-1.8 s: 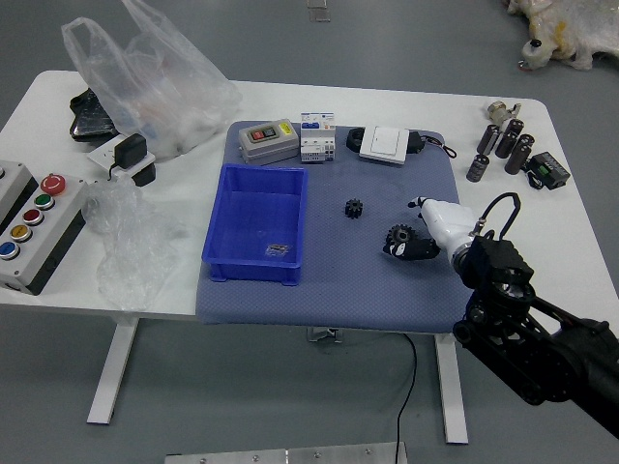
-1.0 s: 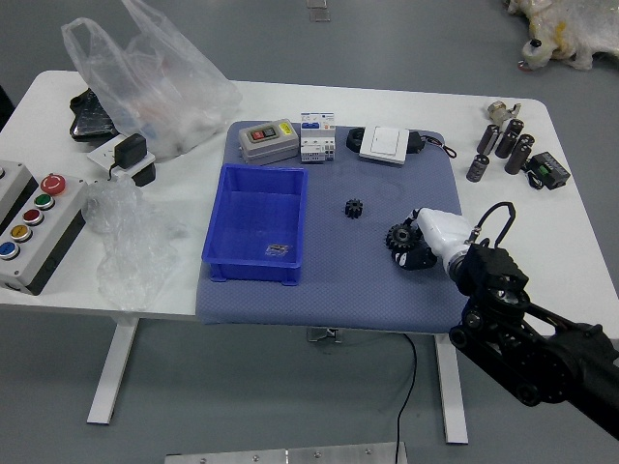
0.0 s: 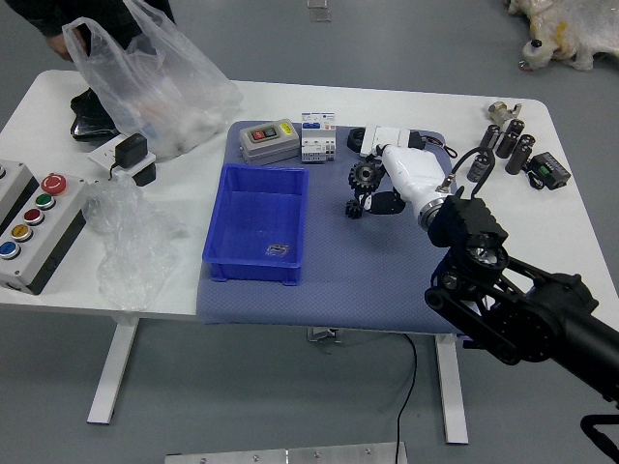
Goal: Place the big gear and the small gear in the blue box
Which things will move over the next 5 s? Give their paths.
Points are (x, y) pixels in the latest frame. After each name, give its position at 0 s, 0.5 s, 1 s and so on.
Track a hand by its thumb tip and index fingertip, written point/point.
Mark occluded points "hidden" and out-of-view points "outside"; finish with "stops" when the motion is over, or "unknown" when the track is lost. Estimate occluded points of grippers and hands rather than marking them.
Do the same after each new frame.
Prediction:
big black gear: (366, 176) (299, 197) (273, 208) (266, 206) (261, 204) stops
white and black robot hand: (360, 196)/(368, 160) (298, 216)/(298, 179) (273, 226)/(269, 190) (284, 214)/(276, 162) (317, 205)/(311, 145) (350, 209)/(349, 156) (346, 223)/(347, 185) (350, 215)/(351, 196) (346, 197)/(347, 182) (341, 205)/(346, 172) (340, 225)/(354, 174)
human hand on the left: (81, 49)/(74, 60) outside (240, 12)/(239, 15) (238, 9)/(235, 12) outside outside (205, 5)/(201, 10) (204, 8)/(202, 13) (206, 8)/(204, 12) (209, 7)/(206, 10) (211, 5)/(208, 9)
human hand on the right: outside (338, 12)/(345, 9) (377, 33)/(385, 31) (386, 35)/(395, 35) (345, 27)/(353, 27) (308, 29)/(315, 30) (321, 35)/(329, 37) (329, 34)/(338, 36) stops

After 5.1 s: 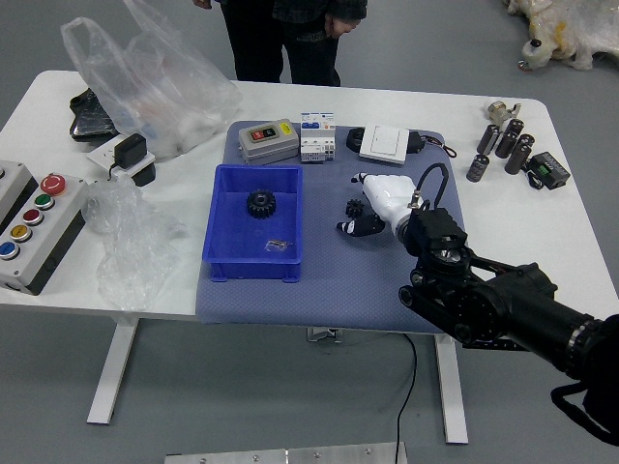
small black gear: (354, 208) (357, 207) (359, 191) (307, 193) (269, 217) (263, 222) stops
white and black robot hand: (339, 226)/(353, 180) (351, 217)/(358, 193) (355, 199)/(360, 180) (292, 203)/(291, 181) (267, 208)/(259, 178) (311, 157)/(311, 131) (476, 161)/(469, 148) (577, 154)/(552, 152) (609, 156)/(580, 156) (617, 163)/(601, 161) outside
human hand on the right: (326, 37)/(335, 38) (325, 36)/(334, 38) (330, 33)/(338, 35) (338, 37)/(345, 39) (334, 55)/(340, 57) (184, 14)/(188, 21) (217, 22)/(223, 27) (61, 43)/(70, 50) outside outside outside

